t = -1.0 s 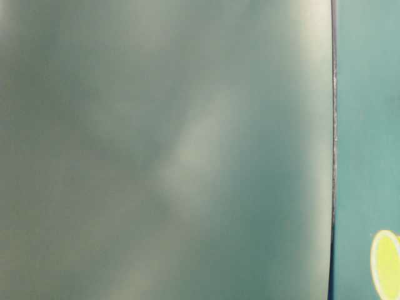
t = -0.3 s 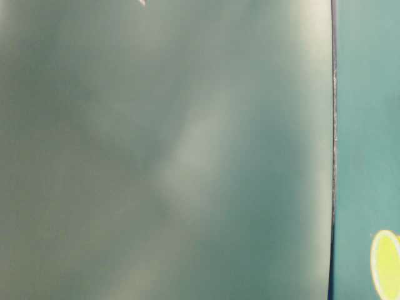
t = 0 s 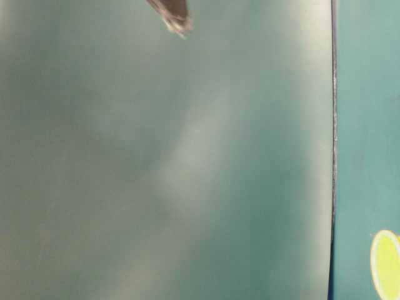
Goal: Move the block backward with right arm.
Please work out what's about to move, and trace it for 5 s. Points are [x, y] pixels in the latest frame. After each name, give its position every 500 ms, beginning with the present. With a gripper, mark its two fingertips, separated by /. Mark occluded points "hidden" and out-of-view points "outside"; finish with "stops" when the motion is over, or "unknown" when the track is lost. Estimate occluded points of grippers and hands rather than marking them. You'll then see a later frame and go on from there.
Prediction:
orange block: hidden hidden hidden hidden [386, 64] [338, 72] [270, 83] [249, 85] [232, 87] stops
black robot gripper: [191, 28]/[185, 37] [316, 55]/[299, 64] [372, 63]/[354, 72] [383, 58]/[368, 67] [394, 52]/[382, 62] [348, 64]/[340, 70] [275, 82]/[271, 83] [254, 85]/[250, 84] [235, 89]/[232, 86] stops

